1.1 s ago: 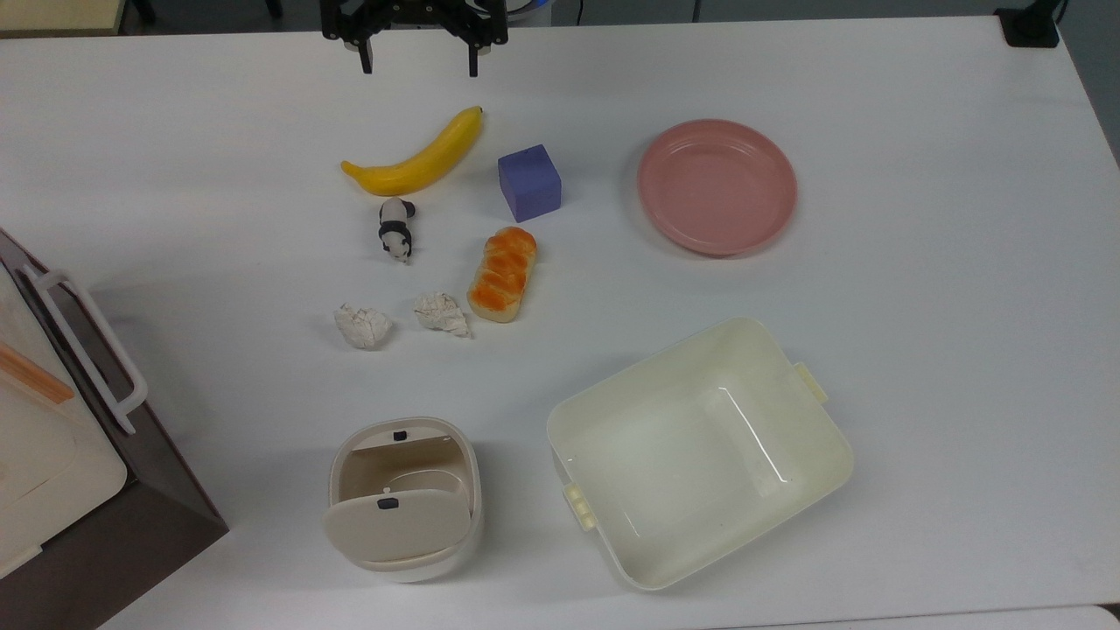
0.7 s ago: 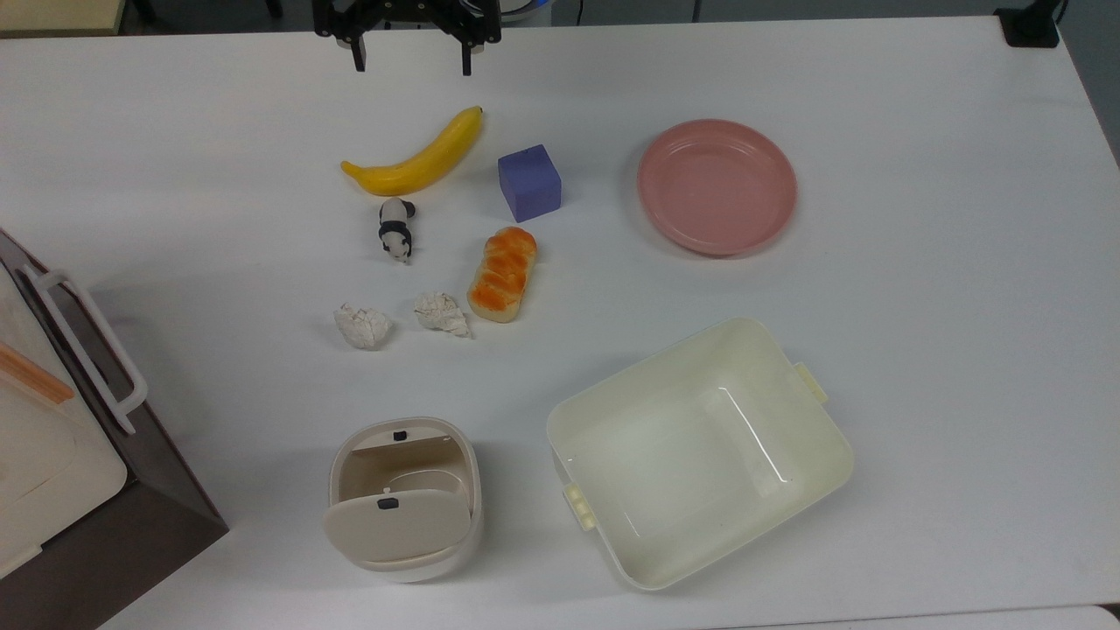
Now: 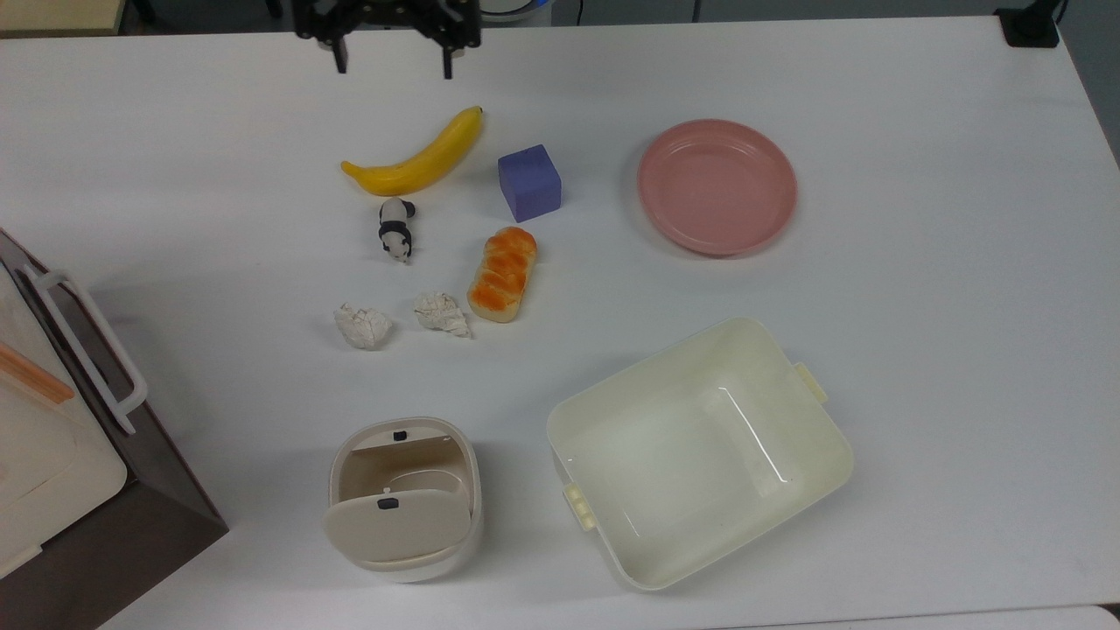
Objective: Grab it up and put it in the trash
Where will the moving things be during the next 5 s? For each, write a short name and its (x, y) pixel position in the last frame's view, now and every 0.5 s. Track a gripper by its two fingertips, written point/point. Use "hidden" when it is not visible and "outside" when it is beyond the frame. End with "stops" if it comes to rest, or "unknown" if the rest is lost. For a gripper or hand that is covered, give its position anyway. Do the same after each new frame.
crumpled white paper ball: (362, 327) (362, 327) (362, 327) (362, 327) (364, 327) (367, 331) (338, 329) (333, 366) (377, 447) (397, 482) (390, 479)
gripper: (347, 65)/(443, 70) (288, 131)/(382, 135) (293, 251)/(378, 253) (323, 322)/(402, 322) (338, 331)/(405, 330) (350, 333)/(385, 332) (325, 335)/(359, 335) (307, 368)/(348, 368) (335, 420)/(394, 419) (366, 448)/(440, 446) (365, 403)/(446, 400)

